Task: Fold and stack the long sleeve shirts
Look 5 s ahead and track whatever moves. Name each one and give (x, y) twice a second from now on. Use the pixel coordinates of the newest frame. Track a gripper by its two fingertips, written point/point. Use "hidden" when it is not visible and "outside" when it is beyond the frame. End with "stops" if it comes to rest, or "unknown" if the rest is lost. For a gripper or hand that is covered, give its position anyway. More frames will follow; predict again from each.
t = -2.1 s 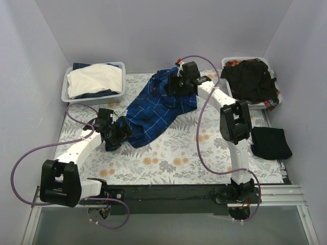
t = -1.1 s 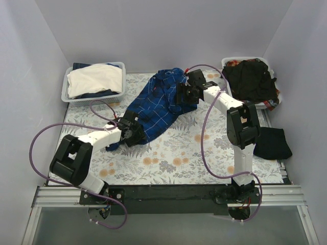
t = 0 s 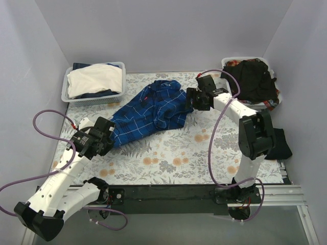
blue plaid long sleeve shirt: (152, 111) (151, 113) (150, 113) (151, 108) (179, 98) (207, 106) (178, 125) (167, 134) (166, 136) (166, 136) (166, 134)
robot's left gripper: (108, 147)/(109, 146) (107, 145)/(109, 144) (105, 128)/(106, 127) (111, 94)/(112, 94) (122, 67)/(124, 67) (100, 86)/(102, 86) (104, 108)/(106, 107) (111, 118)/(112, 117) (118, 118)/(119, 118) (119, 119)/(121, 118) (118, 116)/(120, 115)
robot's right gripper: (185, 107)/(198, 109) (187, 109)/(187, 109) (211, 101)/(211, 101) (230, 67)/(230, 67) (303, 36)/(303, 36) (255, 23)/(255, 23) (199, 63)/(199, 63) (190, 116)/(190, 116) (199, 151)/(205, 149) (198, 155)/(210, 153) (201, 146)/(201, 146)

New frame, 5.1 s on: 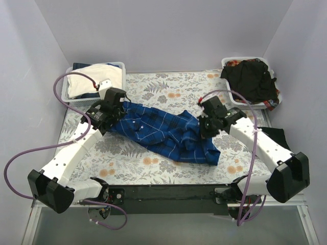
blue plaid long sleeve shirt: (166, 133) (176, 95) (156, 97) (136, 99) (154, 102) (181, 119) (186, 126) (175, 115) (174, 107) (166, 118) (166, 138)
robot's left gripper: (117, 110)/(119, 110) (98, 62)/(100, 61) (62, 38)/(64, 37) (51, 21)/(54, 20) (68, 26)/(70, 27) (101, 64)/(103, 64) (110, 98)/(112, 98) (98, 80)/(100, 79) (54, 88)/(57, 87) (65, 64)/(69, 62) (109, 98)/(110, 98)
robot's right gripper: (201, 137)/(201, 137) (231, 68)/(231, 68) (276, 45)/(276, 45) (272, 29)/(272, 29) outside outside (220, 24)/(220, 24) (247, 16)/(247, 16) (317, 16)/(317, 16) outside (203, 44)/(203, 44)

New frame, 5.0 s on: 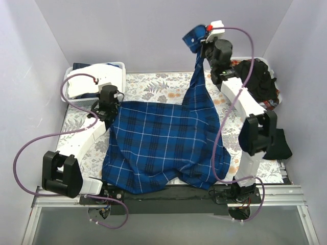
blue plaid long sleeve shirt: (167, 139) (156, 128) (156, 127) (156, 127) (155, 126) (155, 122) (158, 122) (157, 122) (156, 122) (153, 121) (156, 113)
robot's left gripper: (110, 99)/(112, 98) (103, 86)/(119, 79) (97, 106)/(112, 98) (95, 132)/(107, 123) (98, 134)/(109, 125) (98, 133)/(109, 124) (104, 127)/(115, 118) (127, 133)/(140, 128) (125, 149)/(134, 145) (125, 144)/(126, 143) (110, 130)/(111, 129)
robot's right gripper: (204, 41)/(204, 41) (191, 42)/(208, 40) (201, 93)/(217, 93) (206, 134)/(221, 136) (211, 140)/(211, 140) (201, 79)/(202, 79) (197, 95)/(210, 96) (199, 135)/(211, 135) (192, 130)/(201, 130) (198, 120)/(198, 120) (193, 94)/(200, 94)

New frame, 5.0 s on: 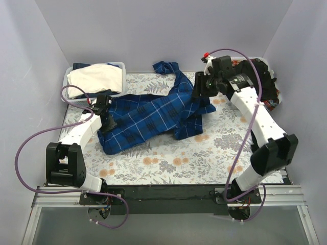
blue plaid long sleeve shirt: (156, 112) (155, 119) (154, 119) (152, 117) (153, 115) (152, 115) (153, 117) (157, 123) (162, 128) (165, 131) (166, 132)
robot's left gripper: (109, 131)/(110, 130) (109, 137)/(110, 136) (110, 137)/(111, 137) (110, 137)/(111, 137) (111, 138)/(112, 137) (112, 138)/(113, 137) (113, 139)/(114, 139) (110, 142)/(116, 139) (110, 127)/(120, 122) (124, 119)/(133, 115) (126, 115)/(136, 112)
robot's right gripper: (191, 95)/(200, 94) (202, 134)/(211, 133) (201, 148)/(210, 148) (189, 114)/(198, 114) (186, 108)/(196, 108) (196, 127)/(206, 127) (194, 125)/(200, 125) (209, 137)/(209, 137) (221, 164)/(221, 164) (215, 159)/(225, 161) (197, 121)/(206, 121)

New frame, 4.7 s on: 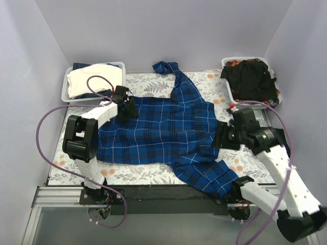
blue plaid long sleeve shirt: (166, 132) (167, 132) (168, 130) (171, 125) (172, 123) (172, 123) (172, 123) (172, 123) (172, 123) (169, 116) (167, 113)
robot's left gripper: (127, 121)/(137, 117) (126, 117)/(136, 114) (129, 112)/(138, 109) (136, 105)/(148, 102) (125, 109)/(139, 103) (108, 151)/(120, 141) (110, 152)/(119, 142) (112, 146)/(119, 139) (113, 145)/(118, 139) (113, 145)/(118, 140) (111, 147)/(120, 139)
robot's right gripper: (211, 145)/(221, 146) (194, 118)/(202, 118) (197, 105)/(205, 105) (200, 91)/(209, 92) (206, 83)/(217, 84) (209, 130)/(220, 131) (211, 148)/(222, 151) (213, 166)/(225, 170) (218, 166)/(218, 166) (217, 106)/(217, 106) (194, 62)/(197, 63)

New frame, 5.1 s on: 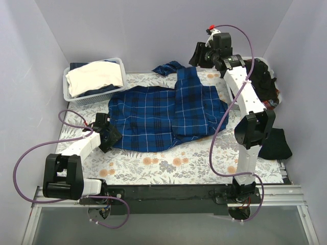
blue plaid long sleeve shirt: (167, 113) (167, 113) (166, 113) (165, 113) (165, 115) (171, 117) (172, 116) (172, 118) (172, 119) (172, 115) (172, 111)
robot's left gripper: (111, 149)/(120, 140) (108, 151)/(118, 141) (107, 145)/(116, 136) (103, 146)/(112, 137) (102, 149)/(111, 140) (113, 147)/(114, 146) (107, 142)/(108, 141) (109, 144)/(110, 143) (109, 144)/(110, 143) (106, 141)/(107, 140) (105, 123)/(106, 122)
robot's right gripper: (190, 62)/(198, 63) (201, 94)/(213, 94) (209, 121)/(220, 122) (212, 131)/(218, 132) (216, 142)/(216, 142) (225, 144)/(225, 144) (223, 142)/(230, 144) (208, 132)/(218, 135) (207, 136)/(207, 136) (219, 106)/(219, 106) (219, 106)/(219, 106)

